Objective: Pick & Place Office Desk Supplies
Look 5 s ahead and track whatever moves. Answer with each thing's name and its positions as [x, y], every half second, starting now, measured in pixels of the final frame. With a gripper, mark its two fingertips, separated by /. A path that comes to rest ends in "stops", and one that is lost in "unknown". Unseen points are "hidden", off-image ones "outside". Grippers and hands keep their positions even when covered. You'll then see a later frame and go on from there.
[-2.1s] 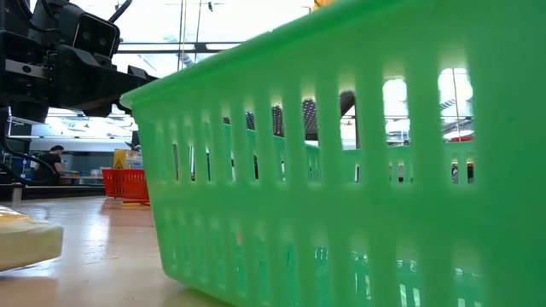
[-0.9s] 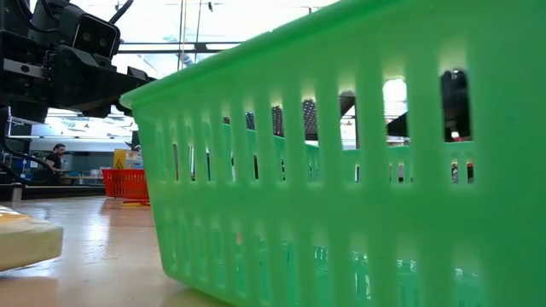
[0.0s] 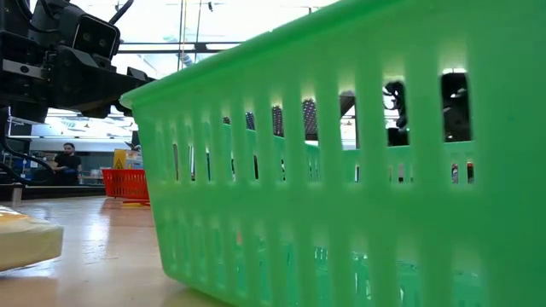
robot's left gripper: [164, 91]/[137, 85] [164, 91]/[137, 86] [163, 92]/[137, 86] [163, 92]/[137, 86] [181, 96]/[164, 91] [149, 110]/[119, 101] [141, 170]/[114, 168] [159, 130]/[126, 125] [179, 148]/[151, 155] [172, 158]/[138, 164] [139, 204]/[100, 211]
robot's right gripper: [389, 151]/[389, 151] [388, 163]/[389, 163] [369, 157]/[389, 163] [340, 108]/[354, 115] [326, 52]/[334, 61] outside/[347, 5] [346, 2]/[350, 15] [350, 10]/[354, 20] [378, 15]/[385, 20] outside/[413, 5] outside

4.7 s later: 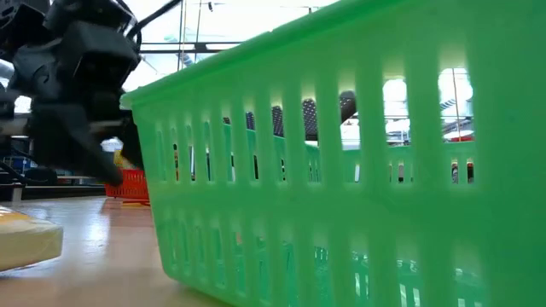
robot's left gripper: [158, 176]/[122, 184] [126, 223]/[84, 231] [140, 188]/[94, 192] [213, 71]/[187, 69] [229, 17]/[213, 12] outside outside [168, 69]/[127, 53] [195, 180]/[164, 195] [214, 162]/[171, 200] [235, 197]/[205, 229]
robot's right gripper: outside/[415, 6] outside outside outside outside outside outside/[417, 3] outside/[417, 9] [417, 3]/[418, 14] stops

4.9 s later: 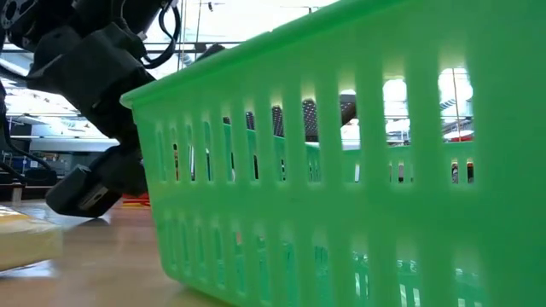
green plastic basket: [350, 171] [350, 171] [350, 170] [354, 168] [367, 166] stops
yellow crayon box: hidden hidden hidden [231, 129] [258, 56] [258, 29] [235, 39] hidden hidden [167, 130] [156, 144]
robot's left gripper: [238, 194]/[203, 231] [223, 208]/[223, 209] [221, 200]/[221, 200] [225, 109]/[225, 109] [245, 51]/[245, 51] [244, 10]/[244, 10] [225, 22]/[225, 23] [207, 54]/[207, 54] [195, 84]/[195, 84] [172, 106]/[172, 106] [161, 125]/[161, 125]
robot's right gripper: [417, 6]/[418, 16] [417, 5]/[418, 16] [417, 5]/[418, 15] [417, 6]/[418, 16] [417, 7]/[419, 17] [417, 7]/[418, 17] [418, 11]/[418, 21] [418, 13]/[418, 23] [418, 13]/[418, 23] [419, 12]/[418, 23] [420, 19]/[418, 28]

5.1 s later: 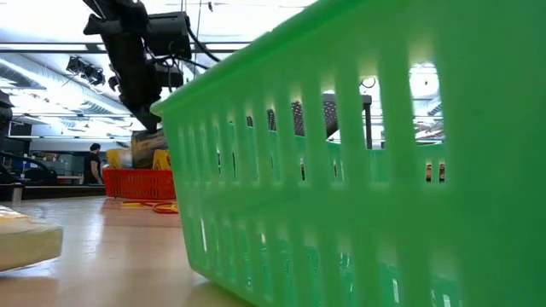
yellow crayon box: [152, 149] [152, 160] [152, 164] [152, 169] stops
robot's left gripper: [154, 129]/[154, 129] [156, 140]/[156, 140] [154, 139]/[156, 140] [168, 130]/[173, 133] [212, 115]/[213, 115] [168, 61]/[156, 43] [145, 79]/[127, 59] [124, 60]/outside [105, 155]/[26, 38] outside outside
robot's right gripper: [420, 19]/[418, 28] [420, 21]/[418, 29] [420, 21]/[418, 30] [420, 20]/[418, 30] [420, 21]/[419, 32] [416, 24]/[415, 35] [410, 30]/[408, 40] [416, 30]/[409, 42] [426, 46]/[415, 54] stops

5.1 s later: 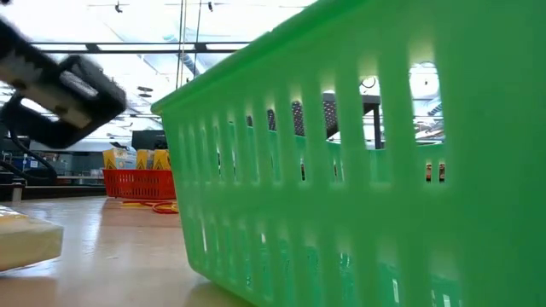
wrapped yellow crayon box: [9, 240] [39, 241] [47, 241] [45, 241] [43, 234] [44, 217] [36, 215] [36, 215] [36, 215] [42, 209] [75, 161]
robot's left gripper: outside [4, 253]/[4, 253] outside outside outside [25, 290]/[25, 290] [122, 194]/[122, 194] [39, 125]/outside [87, 121]/outside [82, 219]/outside [68, 230]/[41, 235]

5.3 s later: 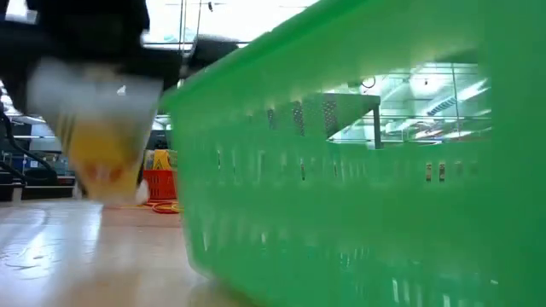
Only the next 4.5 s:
green plastic basket: [375, 167] [391, 172] stops
wrapped yellow crayon box: [97, 130] hidden hidden [218, 28] [200, 59] [187, 74] [177, 115] [166, 142] [155, 164] [152, 168]
robot's left gripper: [128, 190]/[98, 194] outside [276, 2]/outside [221, 30]/[219, 27] [204, 72]/[207, 72] [190, 89]/[194, 89] [185, 121]/[190, 121] [179, 147]/[184, 147] [173, 164]/[177, 164] [172, 161]/[176, 161]

